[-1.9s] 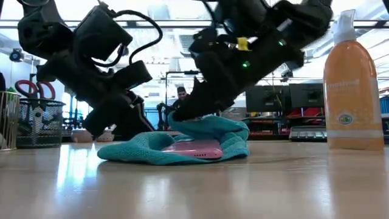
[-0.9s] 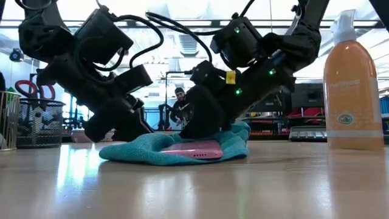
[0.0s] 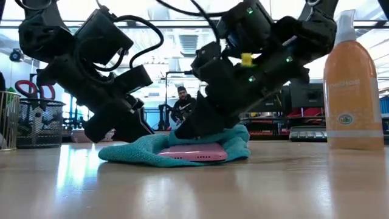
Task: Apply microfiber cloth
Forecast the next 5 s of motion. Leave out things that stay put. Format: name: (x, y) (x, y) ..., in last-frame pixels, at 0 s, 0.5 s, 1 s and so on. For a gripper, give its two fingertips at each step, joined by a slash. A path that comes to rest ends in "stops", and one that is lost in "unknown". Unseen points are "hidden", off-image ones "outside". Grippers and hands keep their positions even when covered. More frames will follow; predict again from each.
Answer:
pink smartphone: (192, 151) (192, 153) (194, 153) (195, 153) (196, 152) (198, 152) (198, 152) (198, 153) (198, 153) (199, 151) (200, 150)
left gripper: (149, 142)/(157, 137) (149, 142)/(157, 137) (152, 141)/(160, 137) (154, 140)/(162, 136) (162, 136)/(168, 133) (173, 131)/(177, 129) (174, 133)/(179, 131) (170, 141)/(176, 138) (164, 145)/(171, 141) (156, 144)/(164, 140) (148, 143)/(157, 138)
right gripper: (177, 137)/(175, 133) (182, 141)/(178, 134) (189, 140)/(185, 135) (196, 140)/(193, 135) (204, 140)/(200, 136) (212, 140)/(208, 137) (213, 141)/(209, 137) (209, 143)/(205, 137) (204, 143)/(200, 137) (196, 141)/(193, 136) (189, 139)/(186, 135)

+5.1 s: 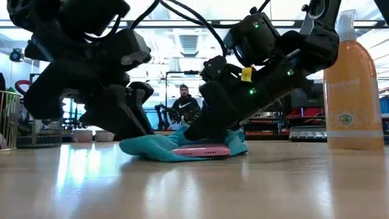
teal microfiber cloth: (186, 144) (191, 143) (192, 145) (191, 146) (194, 145) (194, 146) (193, 145) (192, 144) (191, 144) (192, 144) (195, 143)
pink smartphone: (201, 150) (197, 150) (191, 151) (187, 153) (179, 153) (176, 153) (177, 152) (178, 151) (178, 152) (181, 152) (185, 152)
left gripper: (146, 142)/(156, 138) (171, 135)/(178, 132) (181, 141)/(187, 137) (190, 147)/(196, 144) (185, 150)/(191, 147) (177, 148)/(184, 145) (171, 148)/(178, 144) (168, 147)/(176, 144) stops
right gripper: (187, 139)/(185, 134) (213, 138)/(210, 134) (218, 139)/(215, 135) (221, 144)/(217, 137) (204, 147)/(201, 139) (154, 154)/(151, 146) (149, 150)/(147, 143) (153, 147)/(150, 142) (151, 150)/(148, 145) (170, 154)/(167, 147) (209, 154)/(205, 148)

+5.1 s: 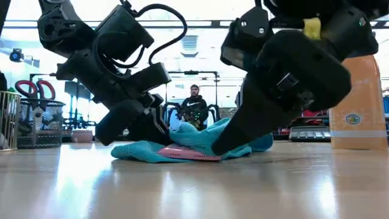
right gripper: (216, 155)/(212, 148) (196, 149)/(193, 143) (183, 143)/(179, 137) (195, 130)/(191, 125) (196, 119)/(192, 114) (197, 125)/(192, 120) (198, 137)/(191, 132) (216, 139)/(210, 133) (239, 133)/(231, 127) (238, 118)/(230, 113) (177, 144)/(170, 140)

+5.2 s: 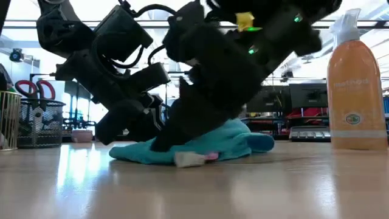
teal microfiber cloth: (196, 141) (195, 142) (194, 144) (207, 140) (205, 143) (201, 142) (199, 140) (199, 137) (202, 135) (206, 135) (207, 136)
pink smartphone: (186, 151) (189, 150) (192, 149) (195, 149) (192, 150) (177, 150) (168, 145) (167, 133) (172, 128) (184, 127) (193, 128)
left gripper: (168, 148)/(176, 144) (167, 148)/(174, 145) (167, 149)/(174, 145) (174, 139)/(180, 134) (170, 144)/(177, 139) (169, 144)/(177, 140) (168, 144)/(177, 139) (167, 144)/(176, 139) (167, 144)/(175, 139) (167, 144)/(175, 139) (163, 144)/(173, 139)
right gripper: (158, 153)/(151, 148) (184, 140)/(177, 133) (219, 146)/(208, 135) (235, 128)/(229, 124) (242, 147)/(229, 132) (223, 143)/(212, 126) (206, 134)/(198, 116) (194, 124)/(188, 105) (198, 120)/(195, 99) (211, 121)/(208, 97) (218, 119)/(214, 99)

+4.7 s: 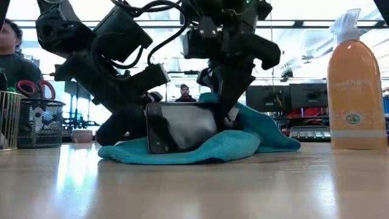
teal microfiber cloth: (207, 136) (207, 136) (198, 133) (193, 134) (188, 136) (186, 140) (183, 141) (179, 141) stops
pink smartphone: (193, 127) (192, 128) (173, 130) (173, 130) (173, 130) (164, 141) (162, 143) (162, 143) (162, 143) stops
left gripper: (167, 144)/(175, 139) (160, 144)/(170, 139) (148, 144)/(158, 139) (149, 144)/(159, 139) (150, 144)/(159, 139) (139, 121)/(147, 114) (131, 126)/(138, 119) (122, 138)/(131, 132) (116, 148)/(125, 142) stops
right gripper: (219, 121)/(215, 99) (217, 117)/(213, 99) (208, 106)/(205, 100) (191, 123)/(190, 116) (174, 140)/(174, 132) (185, 142)/(183, 137) (168, 141)/(166, 137) (143, 139)/(141, 135) (126, 138)/(124, 134) (134, 142)/(131, 138) (132, 143)/(129, 138)

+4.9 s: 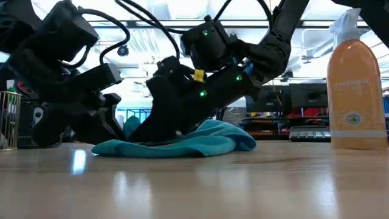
teal microfiber cloth: (177, 141) (177, 140) (177, 139) (179, 141) (191, 140) (188, 139) (181, 140) (187, 141) (189, 143) (190, 140) (183, 141)
left gripper: (119, 147)/(128, 142) (116, 147)/(125, 142) (116, 147)/(125, 142) (119, 147)/(128, 141) (120, 147)/(129, 141) (129, 147)/(137, 142) stops
right gripper: (131, 142)/(129, 138) (134, 144)/(131, 139) (137, 144)/(133, 140) (147, 143)/(145, 139) (201, 136)/(199, 131) (174, 139)/(171, 134) (152, 142)/(150, 137) (200, 136)/(198, 132) (216, 138)/(213, 133) (199, 134)/(197, 129) (168, 136)/(166, 132)

